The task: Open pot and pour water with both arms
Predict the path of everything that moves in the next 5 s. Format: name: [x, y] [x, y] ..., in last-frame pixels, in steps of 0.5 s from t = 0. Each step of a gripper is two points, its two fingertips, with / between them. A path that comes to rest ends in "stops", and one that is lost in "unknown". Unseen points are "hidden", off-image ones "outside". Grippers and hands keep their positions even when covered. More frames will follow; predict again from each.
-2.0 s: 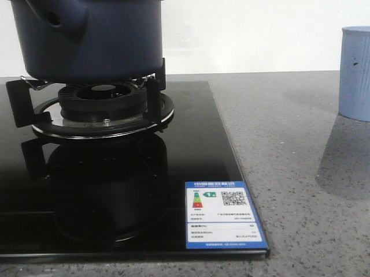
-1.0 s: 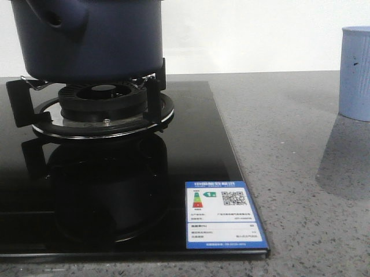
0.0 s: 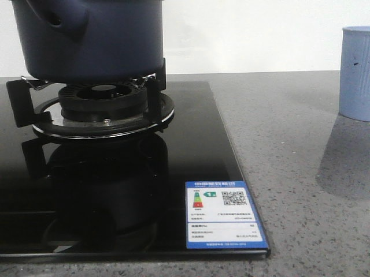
light blue cup: [366, 74] [366, 74] [366, 74] [366, 74] [366, 74] [366, 74] [366, 74] [366, 74] [365, 73] [360, 41] hidden
right gripper: outside outside outside outside outside [354, 83]/[369, 82] [348, 85]/[369, 83] [333, 85]/[369, 82] [332, 89]/[369, 85] [326, 62]/[369, 59] outside

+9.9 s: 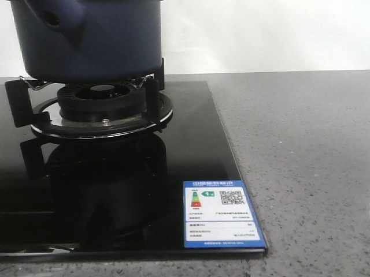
light blue cup: hidden hidden hidden hidden [369, 47] [367, 52] [364, 60] [360, 68] [357, 74] stops
right gripper: outside outside outside outside [339, 63]/[369, 65] [337, 69]/[369, 69] [333, 78]/[369, 77] [329, 87]/[369, 85] [325, 86]/[369, 84] [346, 84]/[369, 83] outside

